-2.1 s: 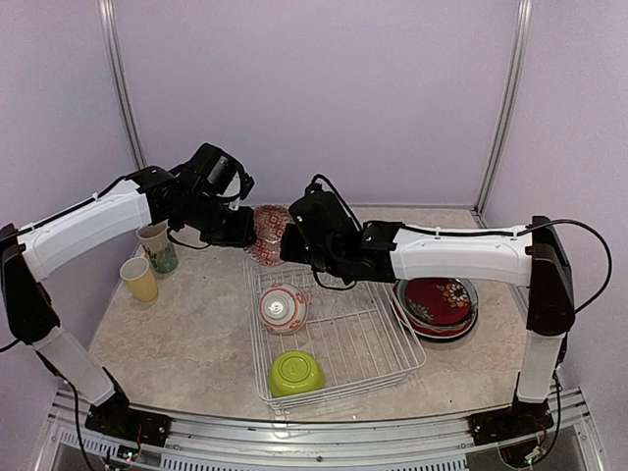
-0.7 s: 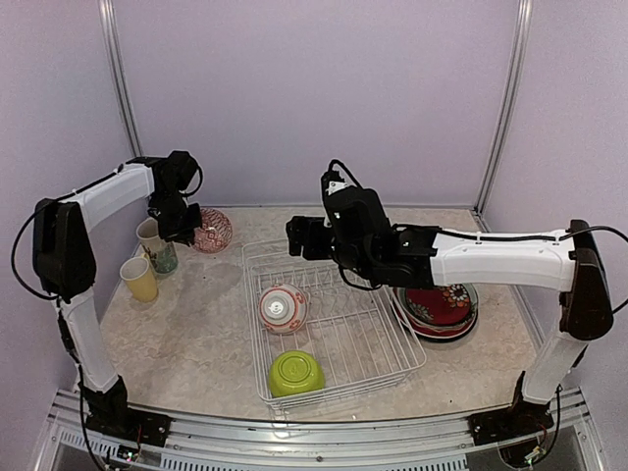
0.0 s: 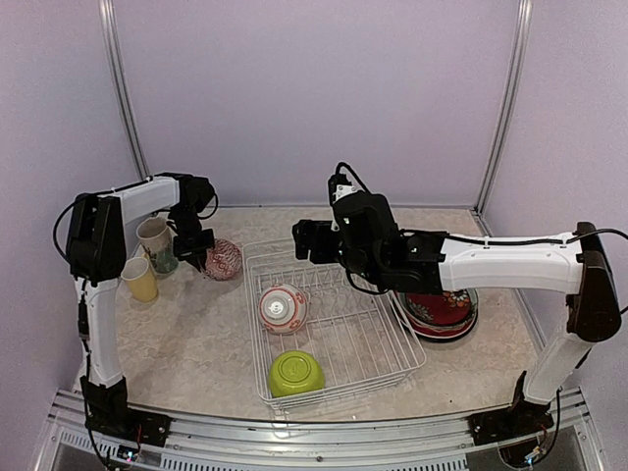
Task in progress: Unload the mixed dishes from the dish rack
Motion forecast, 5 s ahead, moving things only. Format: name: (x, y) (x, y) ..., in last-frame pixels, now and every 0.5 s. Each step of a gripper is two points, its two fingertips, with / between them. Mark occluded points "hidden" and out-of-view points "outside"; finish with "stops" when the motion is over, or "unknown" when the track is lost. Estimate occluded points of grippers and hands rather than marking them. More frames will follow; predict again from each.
white and orange floral bowl: (283, 308) (283, 308) (283, 308) (283, 308) (283, 308) (281, 308) (281, 306) (283, 303) (285, 300) (326, 302) (359, 320)
robot's left gripper: (201, 270)/(204, 269) (199, 269)/(208, 267) (187, 247)/(205, 243) (188, 232)/(214, 224) (191, 217)/(219, 206) (193, 218)/(221, 206) (194, 218)/(222, 207) (198, 219)/(227, 208) (200, 219)/(229, 209) (203, 221)/(232, 211) (205, 222)/(234, 212)
robot's right gripper: (293, 230)/(333, 230) (291, 235)/(330, 235) (289, 263)/(325, 262) (282, 304)/(314, 304) (282, 309)/(312, 316) (279, 302)/(308, 312) (281, 302)/(303, 310) (280, 303)/(303, 309) (283, 303)/(310, 302) (321, 306)/(350, 299) (351, 328)/(381, 314)

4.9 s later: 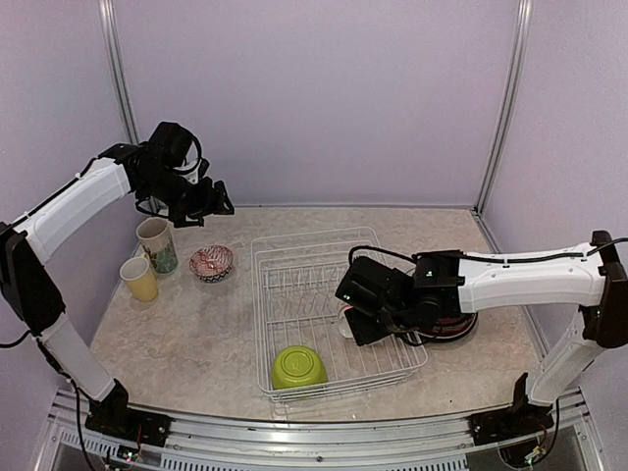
white and orange floral bowl: (361, 320) (338, 319) (313, 321) (302, 323) (301, 320) (315, 301) (312, 283) (306, 269) (292, 261) (258, 239) (199, 218)
robot's left gripper: (204, 222)/(233, 212) (206, 223)/(235, 213) (206, 223)/(235, 213) (214, 226)/(246, 217) (234, 233)/(266, 227) (259, 247)/(289, 242) (283, 265)/(305, 264) (283, 275)/(293, 276) (275, 269)/(279, 270) (238, 242)/(242, 242) (181, 228)/(185, 228)
robot's right gripper: (353, 325)/(383, 313) (332, 338)/(368, 318) (302, 325)/(344, 309) (323, 311)/(353, 308) (320, 312)/(322, 312) (338, 297)/(339, 296) (337, 271)/(338, 271) (329, 263)/(331, 263) (315, 262)/(318, 261) (296, 252)/(337, 247) (309, 263)/(350, 257)

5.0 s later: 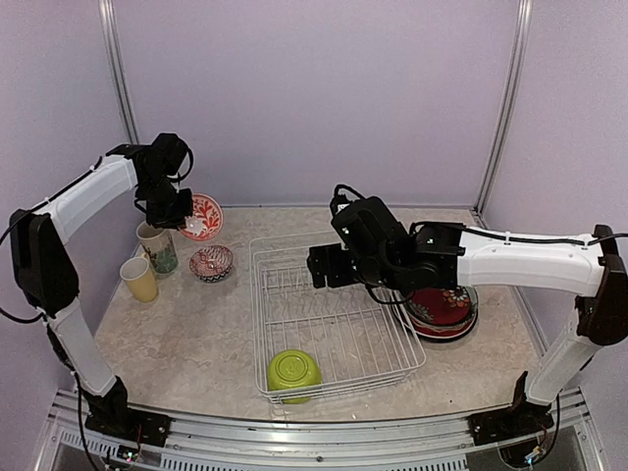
white and orange floral bowl: (198, 217) (208, 244) (212, 257) stops
lime green bowl: (293, 375) (293, 375) (293, 375) (293, 375) (293, 375) (303, 363) (315, 352) (324, 349) (328, 345) (328, 344) (313, 352)
robot's left gripper: (181, 227)/(184, 227) (190, 254)/(193, 254) (192, 258)/(198, 258) (183, 254)/(205, 251) (174, 219)/(205, 209) (185, 219)/(215, 208) (197, 213)/(229, 192) (200, 105)/(200, 56) (187, 126)/(194, 86) (200, 184)/(223, 160) (215, 201)/(238, 179)
robot's right gripper: (308, 263)/(349, 257) (320, 264)/(362, 258) (323, 267)/(364, 261) (312, 281)/(354, 272) (286, 355)/(318, 336) (303, 346)/(328, 334) (321, 330)/(349, 321) (327, 331)/(354, 323) (333, 327)/(359, 322) (341, 329)/(354, 330) (300, 332)/(329, 334)

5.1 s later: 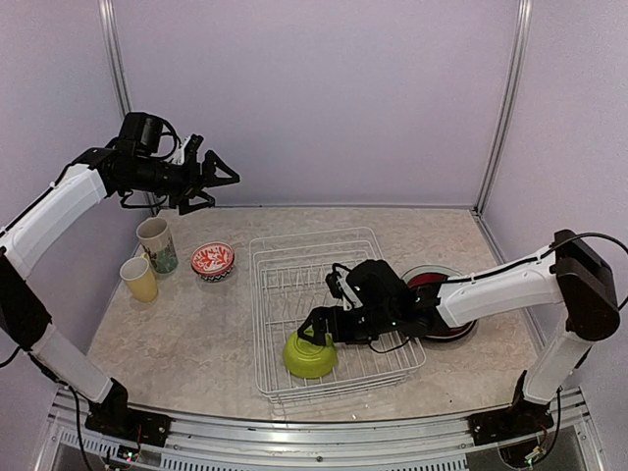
lime green bowl: (310, 353) (309, 353) (308, 353) (304, 349) (311, 342) (348, 329) (377, 319) (365, 329) (344, 347) stops
robot's left gripper: (215, 201)/(238, 179) (217, 203)/(240, 182) (219, 206)/(243, 185) (221, 207)/(245, 187) stops
robot's right gripper: (300, 333)/(332, 335) (307, 344)/(339, 353) (303, 346)/(336, 355) (305, 337)/(325, 343) (310, 329)/(331, 331) (344, 321)/(368, 319) (370, 309)/(397, 301) (351, 316)/(387, 297) (314, 321)/(356, 305) (338, 325)/(379, 314) (361, 340)/(381, 334)

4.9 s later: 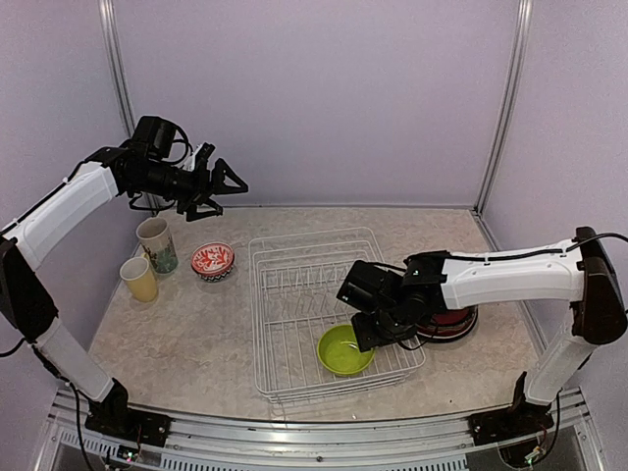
lime green bowl: (345, 349) (341, 342) (336, 297) (328, 260) (306, 257) (286, 247) (220, 208) (214, 229) (214, 243) (213, 251) (212, 254)
robot's left gripper: (222, 210)/(246, 189) (234, 214)/(258, 195) (270, 241)/(296, 227) (288, 264)/(315, 262) (285, 266)/(295, 267) (274, 259)/(277, 259) (203, 221)/(206, 220) (198, 244)/(200, 243) (199, 255)/(203, 254) (193, 258)/(208, 254) (174, 224)/(205, 212)
robot's right gripper: (360, 339)/(385, 333) (363, 334)/(364, 333) (366, 287)/(367, 287) (355, 251)/(356, 251) (331, 248)/(332, 248) (311, 249)/(339, 245) (335, 237)/(374, 236) (350, 242)/(388, 242) (359, 239)/(397, 240) (360, 238)/(399, 240) (376, 225)/(421, 228)

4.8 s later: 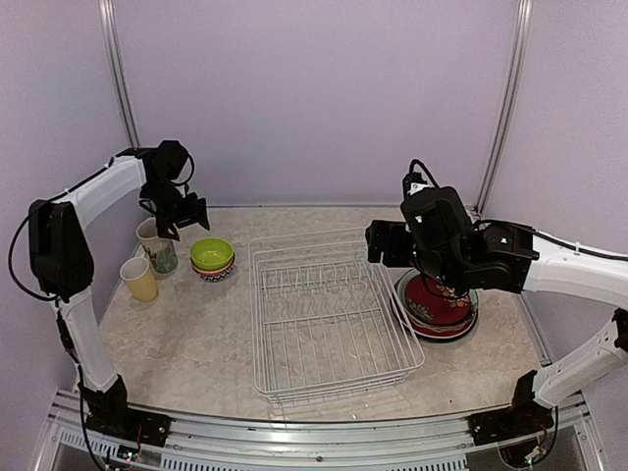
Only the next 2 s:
robot's left gripper: (180, 238)/(209, 228) (130, 157)/(163, 137) (72, 112)/(101, 91) (72, 115)/(102, 94) unknown
robot's right gripper: (368, 232)/(410, 234) (425, 167)/(470, 177) (493, 109)/(530, 127) (493, 107)/(528, 123) unknown

